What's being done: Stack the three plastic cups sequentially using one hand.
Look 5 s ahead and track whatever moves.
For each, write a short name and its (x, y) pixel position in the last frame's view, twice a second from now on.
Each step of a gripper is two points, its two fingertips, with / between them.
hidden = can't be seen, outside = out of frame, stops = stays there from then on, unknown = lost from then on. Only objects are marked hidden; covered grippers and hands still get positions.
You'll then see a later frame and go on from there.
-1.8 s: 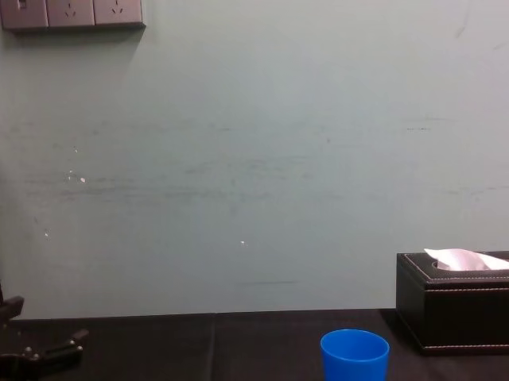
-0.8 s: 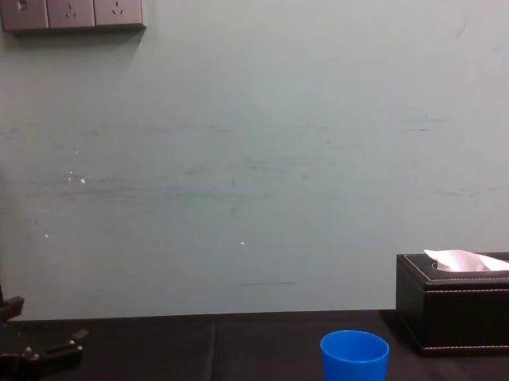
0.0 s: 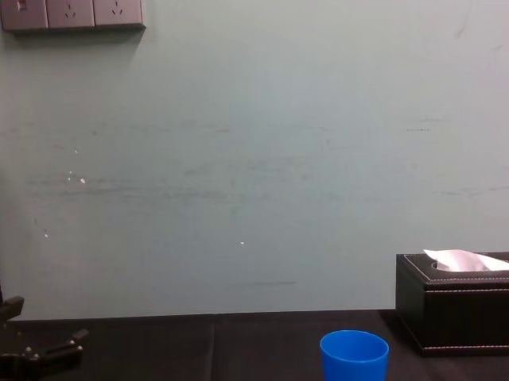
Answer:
purple plastic cup: hidden hidden hidden (491, 371) (472, 319) (429, 278) (397, 276) (379, 284) (367, 292) (361, 298) (358, 302)
right gripper: outside outside outside outside (461, 320)/(484, 291) (412, 272)/(435, 249) (379, 270)/(403, 248) (361, 278)/(384, 256) (349, 287)/(372, 264) (342, 292)/(366, 269) (339, 296)/(362, 274)

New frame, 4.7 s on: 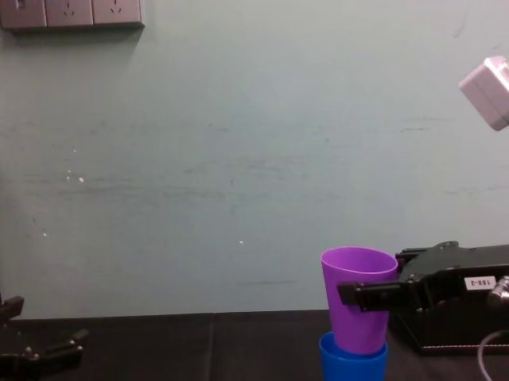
purple plastic cup: (360, 299) (357, 304) (356, 310) (355, 316) (355, 328) (354, 349) (354, 362) stops
right gripper: (340, 293)/(363, 271) (338, 298)/(361, 275) (337, 305)/(360, 282) (336, 312)/(359, 289) (335, 317)/(362, 291) (334, 318)/(371, 286) (351, 327)/(395, 295) (394, 350)/(440, 326) (438, 373)/(486, 357) outside outside

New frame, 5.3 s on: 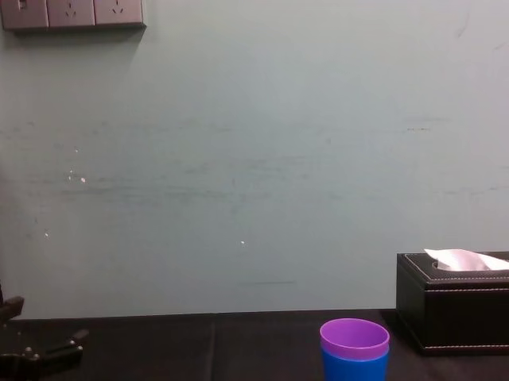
lime green plastic cup: hidden hidden hidden hidden hidden hidden hidden hidden (348, 366) (352, 323) (360, 279)
right gripper: outside outside outside outside outside outside outside outside (324, 379)/(351, 347) (328, 332)/(355, 301) (337, 281)/(362, 256)

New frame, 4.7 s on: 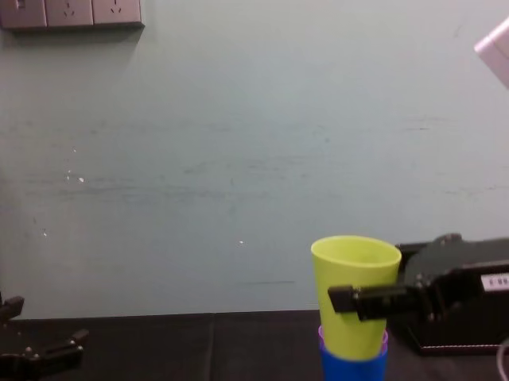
lime green plastic cup: (355, 294) (363, 269) (362, 275) (359, 280) (356, 287) (355, 296) (355, 306) (355, 317) (355, 335) (355, 353) (355, 353)
right gripper: (332, 299)/(357, 271) (340, 269)/(365, 247) (340, 275)/(363, 254) (336, 281)/(360, 259) (334, 288)/(357, 266) (333, 297)/(356, 276) (333, 307)/(356, 286) (332, 308)/(364, 279) (337, 305)/(375, 274) (343, 302)/(385, 269) (422, 298)/(472, 264)

